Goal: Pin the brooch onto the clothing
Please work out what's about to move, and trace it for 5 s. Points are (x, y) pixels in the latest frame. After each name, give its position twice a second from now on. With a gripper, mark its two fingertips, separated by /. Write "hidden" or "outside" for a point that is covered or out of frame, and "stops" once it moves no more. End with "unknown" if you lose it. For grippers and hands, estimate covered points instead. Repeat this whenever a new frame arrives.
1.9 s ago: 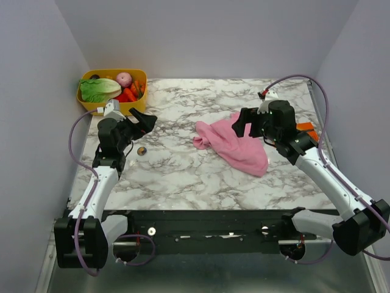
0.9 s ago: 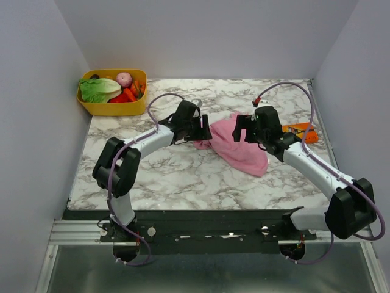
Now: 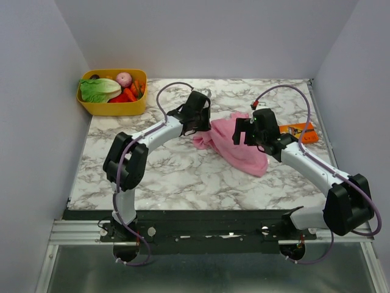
pink T-shirt: (236, 144) (233, 142) (218, 138) (219, 135) (211, 129) (216, 147) (211, 159) (207, 156) stops
robot's left gripper: (211, 128)/(211, 128) (203, 132)/(203, 132) (204, 104)/(204, 104) (205, 100)/(205, 100) (186, 88)/(186, 88) (174, 77)/(174, 77) (170, 93)/(170, 93) (164, 87)/(180, 84) (168, 118)/(184, 117) (168, 143)/(183, 142) (169, 144)/(183, 142)
robot's right gripper: (234, 136)/(254, 136) (231, 139)/(250, 138) (218, 148)/(235, 142) (212, 157)/(214, 156) (224, 130)/(224, 130) (233, 123)/(233, 123) (210, 121)/(210, 121) (211, 116)/(230, 107) (230, 159)/(249, 156) (229, 182)/(246, 182) (231, 207)/(246, 206)

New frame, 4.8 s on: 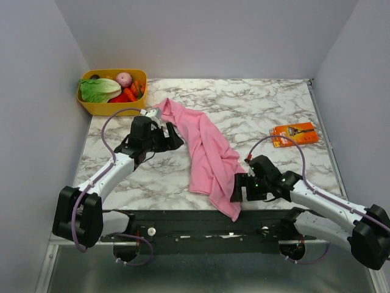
pink T-shirt: (207, 156) (207, 156) (205, 149) (206, 144) (207, 142) (208, 143) (208, 143) (209, 143) (212, 142) (219, 129) (222, 118)
robot's left gripper: (168, 144)/(183, 142) (169, 145)/(184, 143) (168, 144)/(182, 143) (170, 144)/(185, 145) (184, 159)/(198, 161) (187, 180)/(197, 178) (192, 192)/(202, 188) (204, 192)/(207, 191) (202, 163)/(202, 163) (172, 106)/(172, 106) (157, 63)/(157, 63)
robot's right gripper: (231, 200)/(247, 199) (233, 211)/(239, 211) (211, 162)/(211, 162) (211, 107)/(211, 107) (229, 101)/(229, 101) (236, 107)/(236, 107) (241, 109)/(241, 109) (243, 113)/(243, 113) (246, 112)/(246, 112) (258, 83)/(258, 83) (287, 73)/(287, 73)

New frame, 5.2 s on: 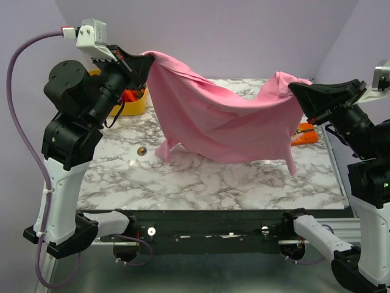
pink T-shirt: (223, 117) (207, 133) (212, 76) (210, 80) (211, 119) (211, 125) (211, 129) stops
robot's left gripper: (151, 55)/(151, 55) (161, 46)/(161, 46) (151, 3)/(151, 3) (160, 54)/(160, 54) (172, 150)/(172, 150) (170, 174)/(170, 174) (168, 181)/(168, 181) (156, 195)/(169, 188) (159, 181)/(175, 176) (167, 174)/(183, 170) (169, 174)/(184, 171)
robot's right gripper: (292, 80)/(292, 80) (267, 63)/(267, 63) (266, 15)/(266, 15) (259, 61)/(259, 61) (247, 155)/(247, 155) (251, 174)/(251, 174) (256, 179)/(256, 179) (249, 176)/(262, 184) (247, 174)/(262, 179) (244, 180)/(260, 180) (253, 185)/(253, 185)

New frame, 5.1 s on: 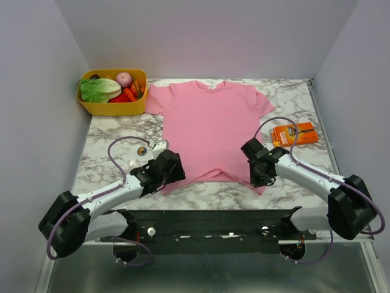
robot's left gripper: (169, 176)/(184, 172) (165, 179)/(177, 176) (163, 173)/(177, 169) (156, 128)/(172, 123) (148, 119)/(163, 113) (140, 134)/(155, 128) (132, 151)/(147, 145) (134, 151)/(146, 147) (137, 151)/(149, 148) (138, 151)/(145, 150) (141, 150)/(141, 150)
robot's right gripper: (256, 185)/(256, 185) (263, 191)/(263, 191) (242, 169)/(263, 167) (237, 122)/(256, 124) (231, 119)/(248, 122) (229, 135)/(246, 137) (228, 141)/(244, 143) (228, 144)/(245, 146) stops

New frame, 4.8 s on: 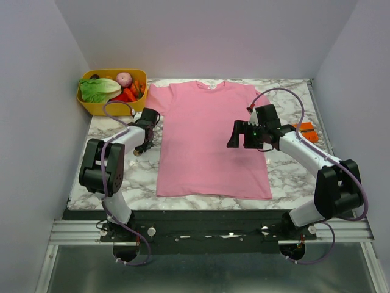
small round brooch: (138, 151) (138, 151) (138, 151) (138, 151) (138, 152) (138, 153) (138, 154) (138, 154) (140, 156) (141, 157) (145, 159)
robot's left gripper: (141, 149)/(142, 149) (142, 147)/(142, 147) (133, 151)/(145, 148) (128, 152)/(129, 150) (132, 146)/(132, 146) (133, 149)/(133, 149) (130, 154)/(130, 154) (134, 151)/(134, 151) (138, 152)/(138, 152) (135, 158)/(135, 158) (141, 154)/(141, 154)
robot's right gripper: (228, 145)/(244, 146) (228, 145)/(245, 146) (222, 143)/(238, 143) (178, 140)/(190, 138) (152, 142)/(160, 141) (147, 148)/(153, 148) (143, 156)/(150, 156) (141, 153)/(148, 153) (142, 155)/(147, 156) stops

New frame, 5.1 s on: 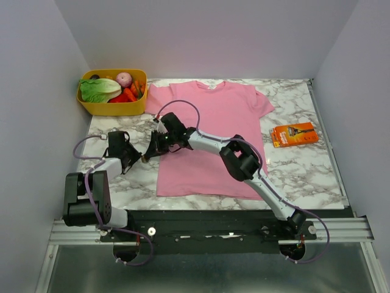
small round brooch: (145, 159) (161, 156) (201, 134) hidden hidden hidden hidden hidden (198, 131) (209, 138) (211, 140)
robot's left gripper: (141, 155)/(141, 155) (135, 152)/(144, 146) (172, 135)/(186, 135) (200, 134)/(212, 140) (200, 138)/(210, 144) (206, 137)/(207, 137) (204, 136)/(204, 136) (193, 134)/(193, 134) (203, 136)/(203, 136) (211, 143)/(211, 143) (213, 143)/(213, 143)
robot's right gripper: (145, 158)/(146, 158) (162, 153)/(162, 153) (201, 133)/(201, 133) (207, 130)/(207, 130) (207, 132)/(208, 132) (206, 134)/(206, 134) (203, 130)/(212, 133) (215, 121)/(228, 125) (213, 130)/(219, 123) (215, 134)/(216, 126) (211, 139)/(211, 136)

